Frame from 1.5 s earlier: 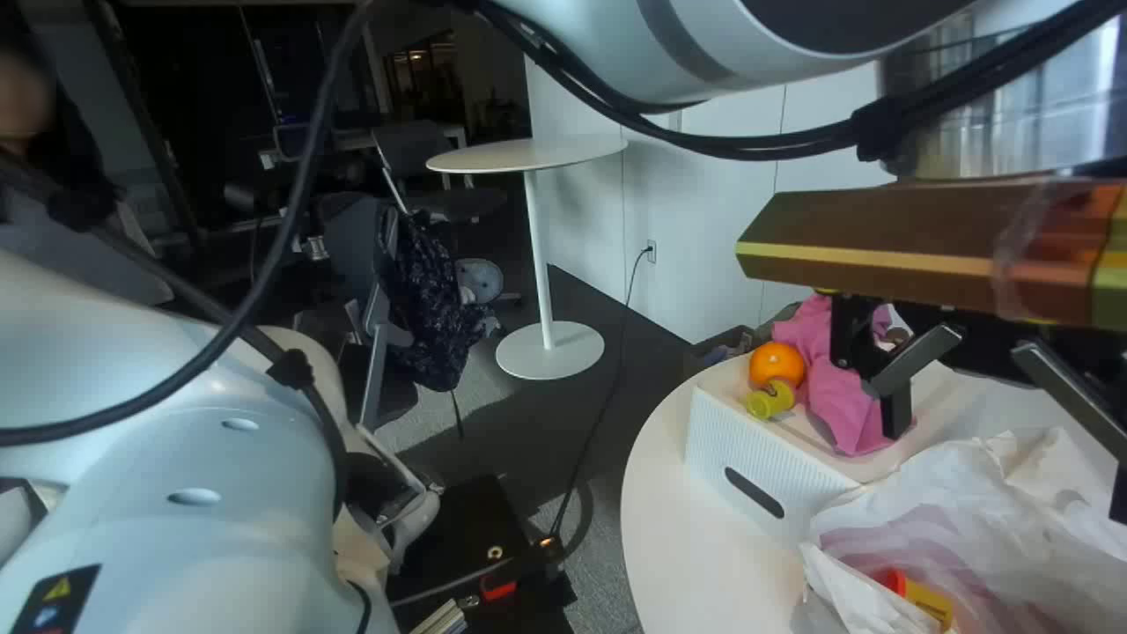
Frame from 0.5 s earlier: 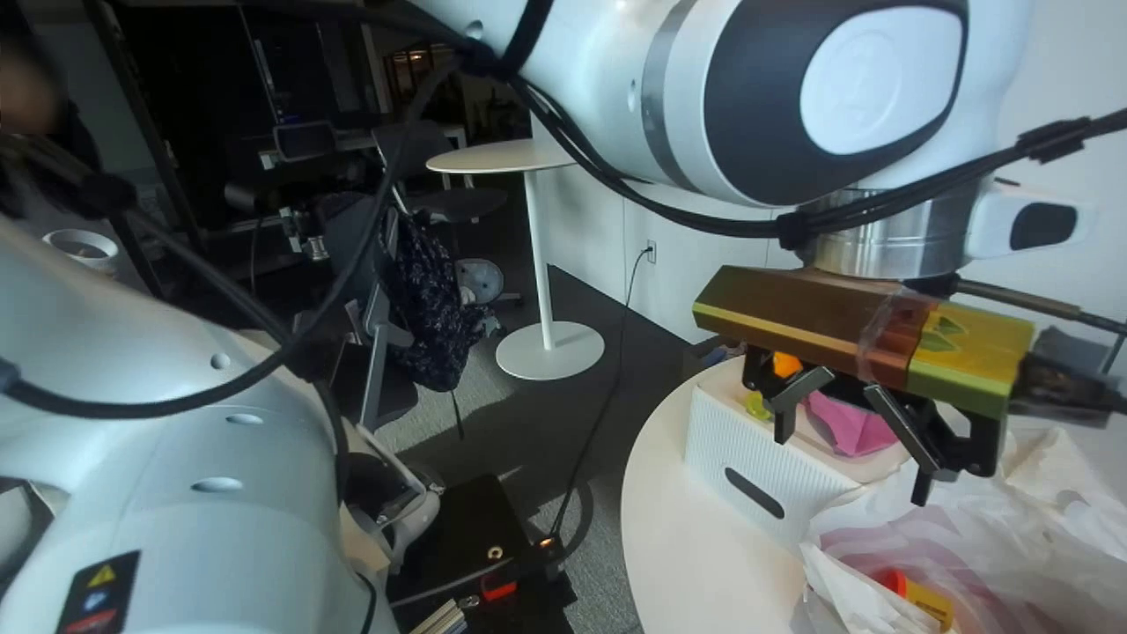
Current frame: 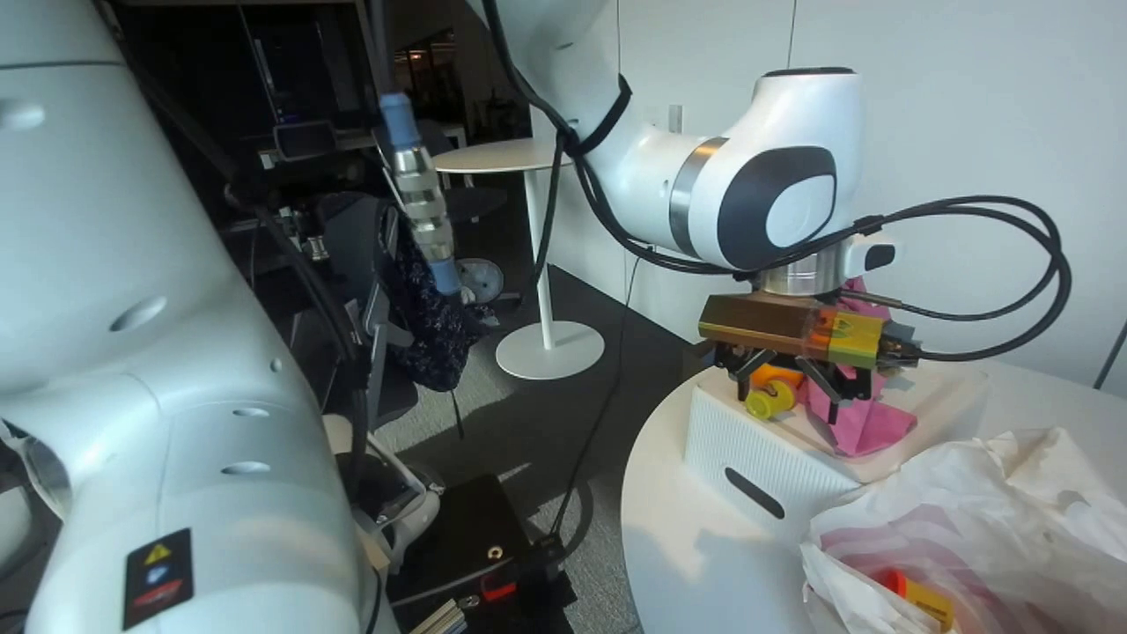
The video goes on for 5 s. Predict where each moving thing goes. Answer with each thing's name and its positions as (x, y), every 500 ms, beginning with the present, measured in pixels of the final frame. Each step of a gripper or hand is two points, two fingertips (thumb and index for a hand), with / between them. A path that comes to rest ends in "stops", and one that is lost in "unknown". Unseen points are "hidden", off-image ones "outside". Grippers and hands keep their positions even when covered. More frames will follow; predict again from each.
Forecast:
small yellow-green tub: (770, 400) (770, 400) (770, 400) (766, 400) (793, 404) (898, 452) (1020, 557) hidden hidden hidden hidden
gripper: (830, 418)/(747, 398) (841, 408)/(767, 391) (813, 401)/(749, 379) (778, 424)/(729, 404) (780, 411)/(752, 401) (949, 441)/(902, 431) (1064, 605)/(999, 583) outside (1105, 630)/(977, 580) (851, 406)/(777, 385) (760, 331)/(701, 320)

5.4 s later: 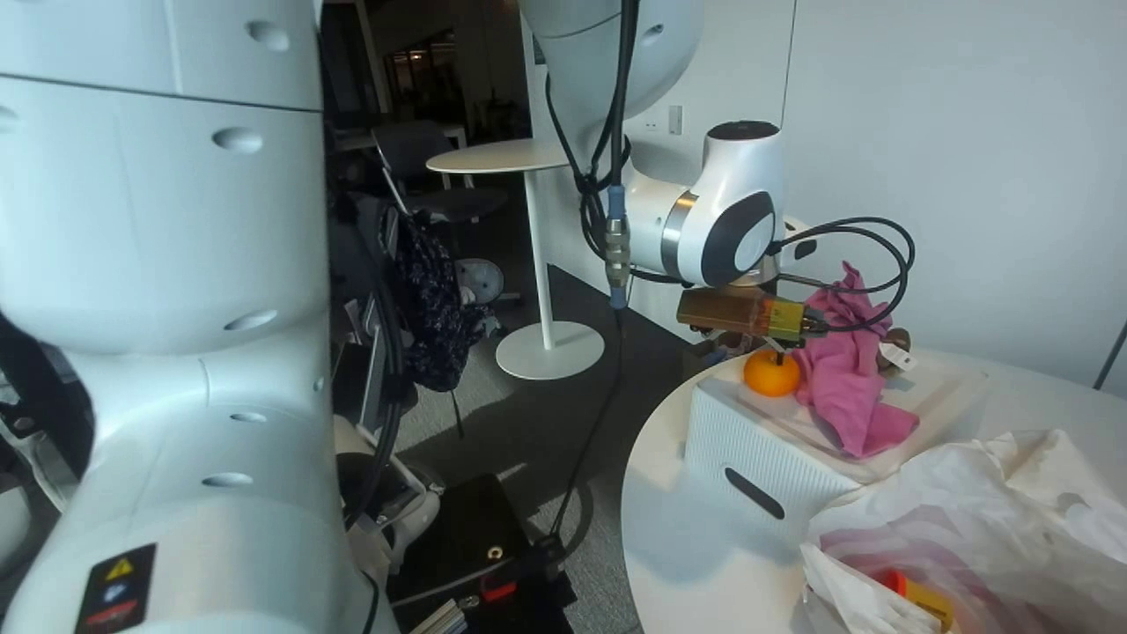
gripper: (776, 359)/(716, 349) (783, 370)/(723, 361) (787, 379)/(751, 374) (796, 339)/(792, 338) (818, 365)/(788, 351) (778, 391)/(718, 370) (805, 400)/(741, 388) (819, 388)/(757, 377) (808, 378)/(749, 365) (805, 376)/(755, 366) (801, 384)/(749, 371)

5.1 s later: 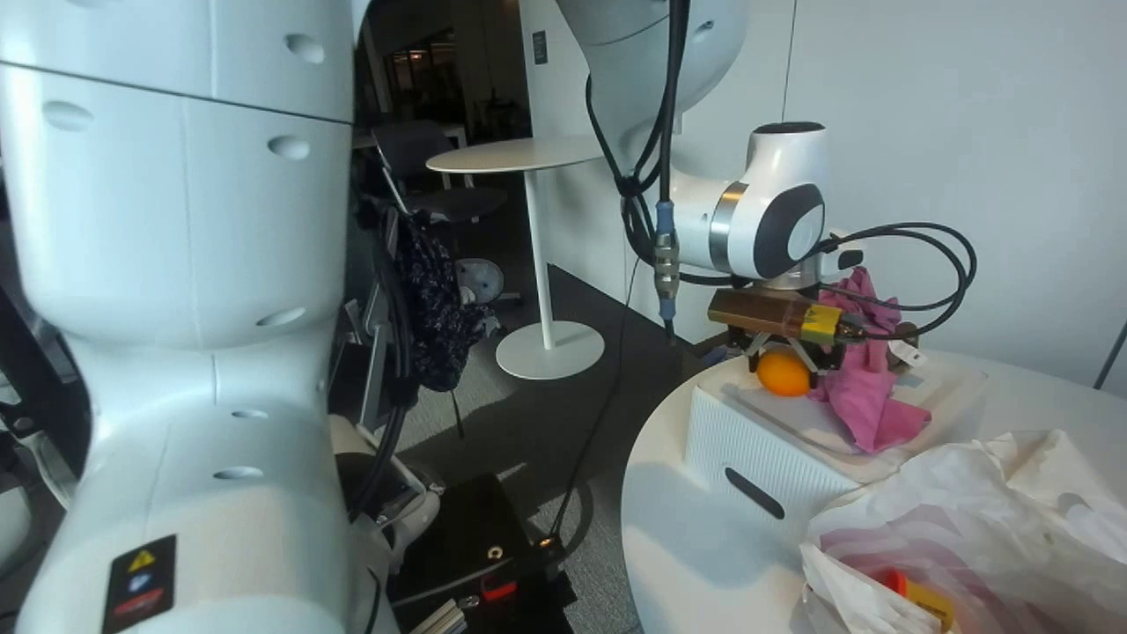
orange: (784, 372) (933, 378) (983, 585) (1006, 629) hidden (1005, 623) (1030, 620) (1009, 609) stops
human hand: outside outside outside (107, 404)/(114, 416) (92, 361)/(100, 374) (21, 243)/(30, 259) outside outside outside outside outside
gripper: (811, 382)/(756, 369) (989, 380)/(890, 372) outside/(936, 588) outside/(976, 631) outside (1048, 603)/(931, 565) (902, 377)/(817, 373) (849, 355)/(780, 350) (850, 390)/(793, 385) (823, 376)/(804, 376) (816, 393)/(811, 392)

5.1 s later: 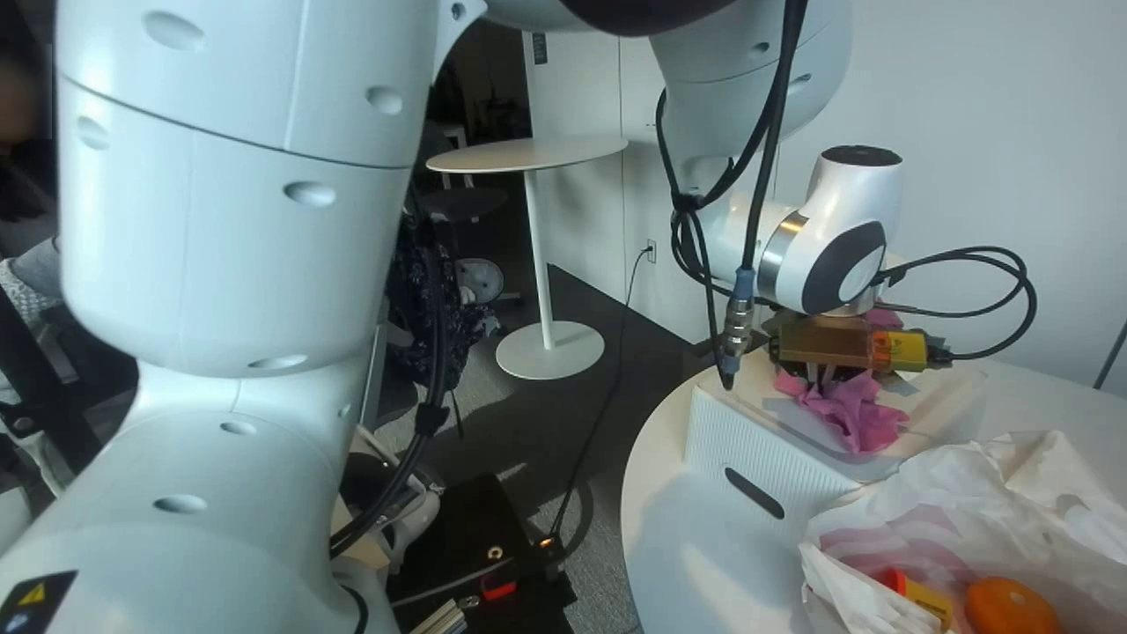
small pink shirt: (845, 377) (864, 336) (916, 262) (939, 252) (953, 254) (975, 326) (984, 410) (984, 477) (974, 523) (951, 542) (946, 539)
gripper: (815, 393)/(810, 392) (853, 316)/(846, 316) (925, 201)/(917, 203) (956, 131)/(946, 135) (991, 134)/(980, 139) (1076, 151)/(1061, 156) (1044, 284)/(1029, 286) (1094, 390)/(1078, 391) (1037, 456)/(1024, 456) (977, 485)/(966, 485) (977, 457)/(967, 457)

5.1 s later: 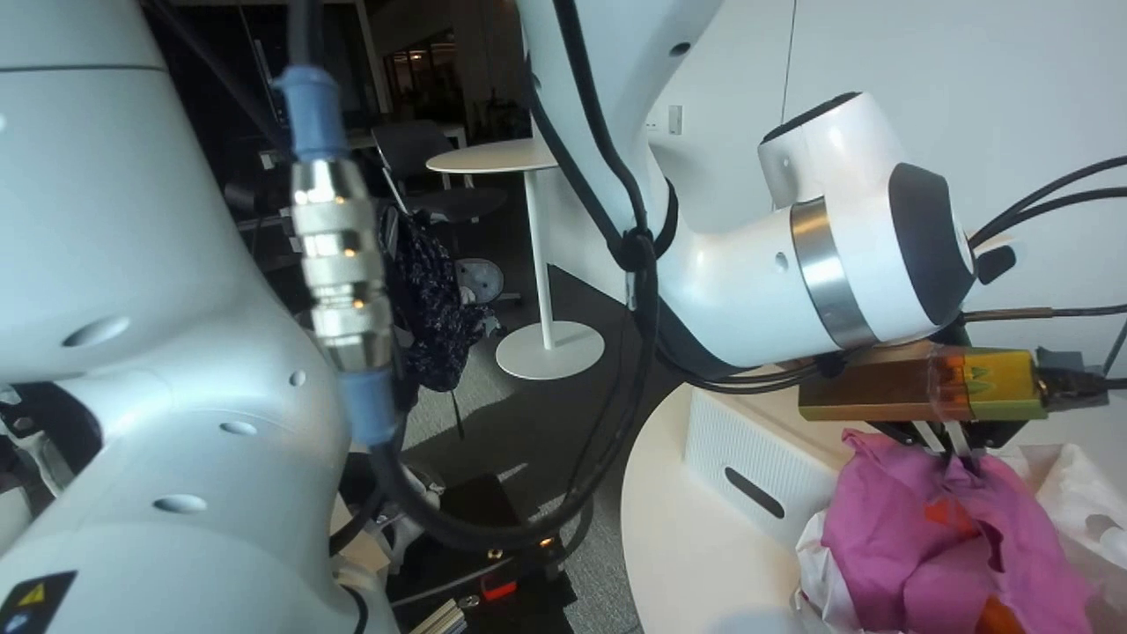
small pink shirt: (946, 537) (933, 559) (949, 578) (957, 592) (958, 593) (942, 595) (939, 584) (947, 565) stops
gripper: (970, 466)/(960, 466) (964, 509)/(954, 507) (1052, 580)/(1041, 577) (1012, 595)/(1002, 592) (980, 548)/(971, 546) (994, 628)/(985, 625) (1037, 600)/(964, 579) (932, 405)/(838, 395) (798, 303)/(734, 296) (794, 335)/(737, 323) (787, 304)/(734, 302)

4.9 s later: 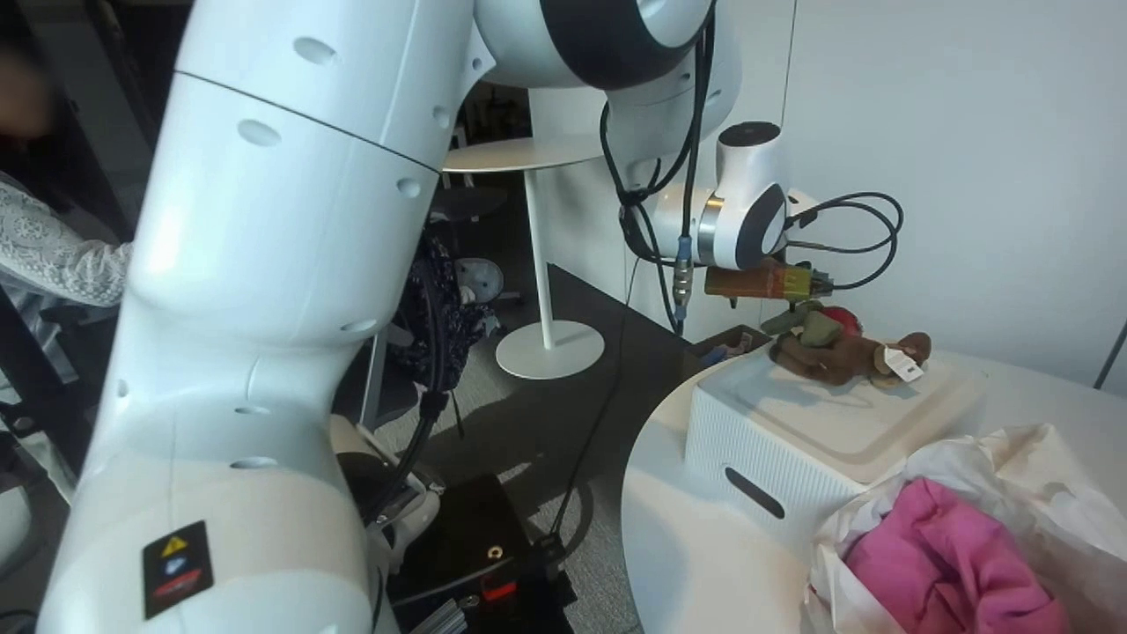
red plush radish with green leaves: (814, 326) (814, 326) (822, 329) (834, 324) (849, 289) (956, 247) (1077, 205) (1062, 317) (964, 519) (974, 553) (1000, 570)
human hand: outside outside outside (217, 187)/(227, 201) (59, 105)/(82, 125) outside outside outside outside outside outside
gripper: (789, 307)/(735, 305) (806, 289)/(752, 298) (849, 320)/(793, 333) (844, 326)/(811, 335) (850, 288)/(837, 292) (942, 162)/(928, 168) outside (1100, 308)/(1074, 312) (965, 525)/(945, 521) (988, 572)/(968, 567) (1021, 572)/(1002, 569)

